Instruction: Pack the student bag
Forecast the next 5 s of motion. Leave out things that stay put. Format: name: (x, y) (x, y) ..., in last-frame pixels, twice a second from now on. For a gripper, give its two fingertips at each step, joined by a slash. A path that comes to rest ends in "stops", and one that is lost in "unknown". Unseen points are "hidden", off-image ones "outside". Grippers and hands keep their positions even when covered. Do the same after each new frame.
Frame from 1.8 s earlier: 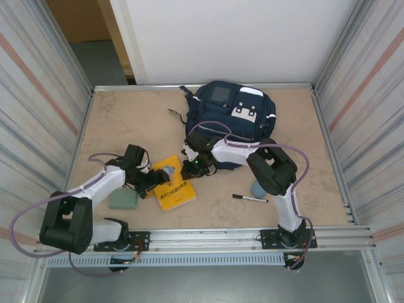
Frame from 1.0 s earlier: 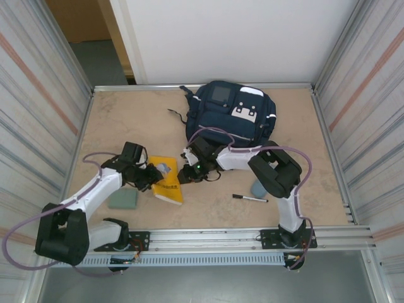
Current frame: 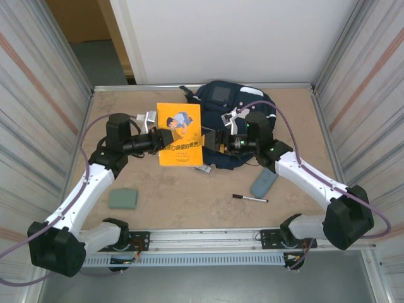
yellow book: (180, 134) (187, 139) (223, 131) (256, 129) (256, 135) (248, 143) (216, 169) (233, 162) (229, 155) stops
left gripper: (181, 137)/(177, 141) (187, 139)/(184, 142) (192, 141)/(186, 146) (206, 134)/(201, 139) (208, 131)/(203, 135) (207, 128)/(202, 132) (207, 110)/(204, 114) (207, 105)/(204, 109) (209, 106)/(206, 110) (211, 105)/(207, 109) (212, 104)/(208, 108)
right gripper: (199, 140)/(203, 145) (197, 138)/(200, 141) (228, 130)/(231, 134) (257, 131)/(260, 135) (258, 137)/(260, 141) (252, 144)/(254, 148) (222, 166)/(225, 169) (241, 158)/(244, 162) (237, 153)/(241, 157) (237, 153)/(241, 158) (238, 155)/(242, 160)

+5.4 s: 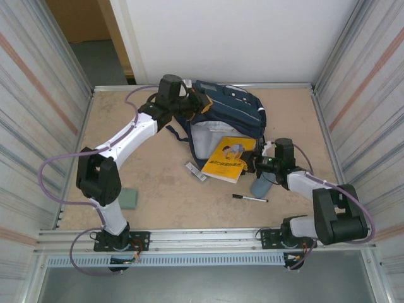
yellow book: (229, 158) (228, 150) (228, 141) (227, 140) (226, 141) (221, 139) (216, 136) (215, 131) (217, 129) (215, 128) (216, 125)
navy backpack: (224, 122) (222, 123) (219, 124) (218, 124) (219, 126) (217, 126) (212, 124) stops
left gripper: (213, 103)/(209, 107) (212, 106)/(208, 110) (211, 109)/(208, 113) (211, 111)/(208, 115) (211, 113)/(208, 117) (209, 112)/(206, 116) stops
right gripper: (239, 157)/(242, 162) (236, 147)/(238, 152) (232, 137)/(235, 141) (230, 140)/(232, 145) (225, 145)/(228, 149) (227, 142)/(229, 147) (226, 138)/(228, 143) (224, 135)/(226, 139) (224, 137)/(226, 142) (217, 146)/(220, 151) (221, 144)/(224, 150)

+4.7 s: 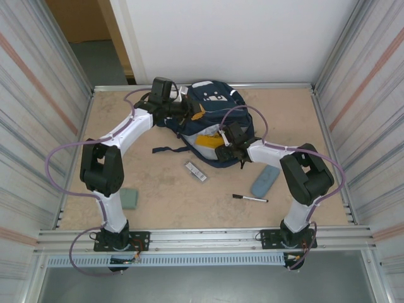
yellow book: (214, 128) (218, 124) (222, 120) (225, 122) hidden hidden hidden hidden hidden hidden hidden
navy backpack: (210, 122) (212, 122) (214, 121) (218, 124) (211, 119) (206, 116) (202, 114) (201, 114) (200, 113) (196, 112) (195, 112)
left gripper: (205, 112)/(202, 116) (207, 111)/(204, 115) (209, 111)/(205, 115) (211, 114)/(208, 117) (210, 111)/(207, 115) (208, 113)/(205, 117) (205, 115)/(202, 119) (204, 113)/(201, 117) (203, 112)/(200, 116) (201, 111)/(198, 115) (198, 115)/(194, 119)
right gripper: (215, 150)/(218, 155) (225, 141)/(228, 146) (235, 132)/(237, 137) (237, 134)/(240, 138) (233, 128)/(235, 132) (230, 123)/(232, 128) (229, 119)/(231, 124) (227, 120)/(229, 125) (227, 120)/(229, 125) (224, 119)/(226, 123) (230, 122)/(232, 126)

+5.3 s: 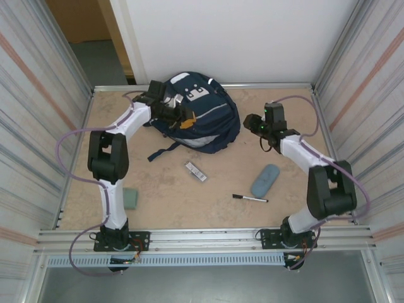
navy backpack: (196, 112) (195, 112) (193, 112) (192, 112) (205, 115) (211, 117) (216, 120) (217, 121) (220, 125) stops
left gripper: (196, 119)/(191, 125) (174, 119)/(166, 129) (167, 125)/(161, 135) (166, 130)/(161, 135) (186, 138)/(181, 143) (195, 141)/(190, 146) (199, 142)/(196, 147) (200, 143)/(196, 148) (203, 147)/(199, 153) (208, 148)/(203, 153) (206, 145)/(202, 151)
right gripper: (244, 120)/(244, 125) (242, 118)/(243, 124) (217, 137)/(219, 144) (202, 144)/(204, 151) (198, 149)/(199, 155) (198, 151)/(199, 156) (199, 152)/(200, 157) (208, 157)/(208, 162) (203, 163)/(205, 168) (198, 163)/(201, 164) (201, 158)/(205, 156)

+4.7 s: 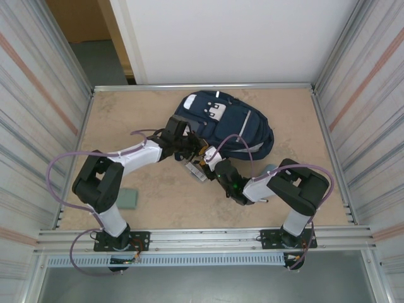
left gripper: (208, 146)/(204, 151) (206, 146)/(202, 151) (205, 147)/(201, 153) (207, 146)/(203, 151) (208, 146)/(204, 151) (209, 149)/(204, 155) (207, 152)/(202, 157) (206, 154)/(201, 159) (202, 152)/(197, 157) (193, 142)/(189, 148) (205, 146)/(201, 152)
right gripper: (199, 162)/(203, 160) (201, 160)/(205, 158) (200, 164)/(203, 162) (199, 156)/(203, 153) (202, 154)/(206, 152) (202, 158)/(206, 156) (204, 162)/(207, 161) (205, 164)/(206, 171) (204, 166)/(206, 172) (201, 169)/(204, 174) (209, 177)/(218, 168)

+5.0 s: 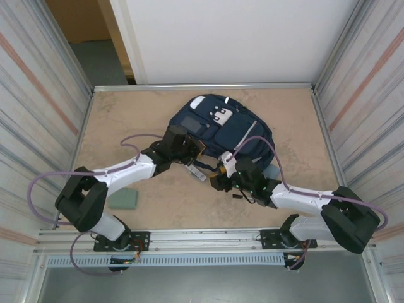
navy backpack: (223, 131) (222, 133) (221, 133) (220, 133) (220, 133) (218, 133) (215, 129) (210, 124) (205, 123) (201, 123) (200, 124)
left gripper: (205, 146)/(201, 152) (206, 148)/(202, 153) (206, 147)/(202, 152) (205, 146)/(202, 151) (205, 146)/(202, 151) (203, 146)/(199, 151) (195, 142)/(191, 148) (185, 139)/(181, 145) (181, 144)/(176, 153) (179, 149)/(172, 160) (181, 153)/(175, 162)
right gripper: (209, 177)/(218, 168) (205, 180)/(212, 172) (200, 169)/(206, 163) (200, 162)/(204, 157) (201, 159)/(206, 155) (201, 158)/(205, 155) (206, 160)/(210, 156) (209, 162)/(215, 158) (196, 162)/(203, 158) (185, 163)/(193, 158) (184, 165)/(190, 160)

